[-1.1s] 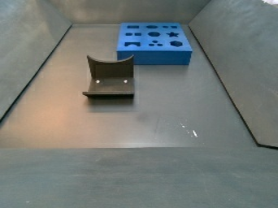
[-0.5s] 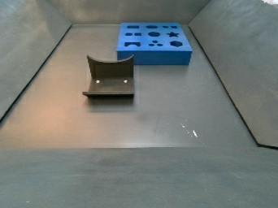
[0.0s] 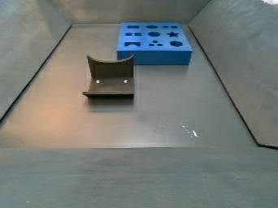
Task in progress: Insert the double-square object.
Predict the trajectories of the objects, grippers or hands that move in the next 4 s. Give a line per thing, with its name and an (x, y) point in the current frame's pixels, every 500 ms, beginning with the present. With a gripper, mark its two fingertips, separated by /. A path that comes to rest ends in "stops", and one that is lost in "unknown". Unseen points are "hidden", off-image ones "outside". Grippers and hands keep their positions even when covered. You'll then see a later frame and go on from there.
purple double-square peg: hidden hidden (144, 2) (146, 5) (143, 10) (137, 16) (133, 17) (134, 19) (134, 23)
robot gripper: outside outside outside outside outside (136, 11)/(137, 7) (132, 13)/(133, 10) (132, 14)/(134, 11) (133, 19)/(134, 16)

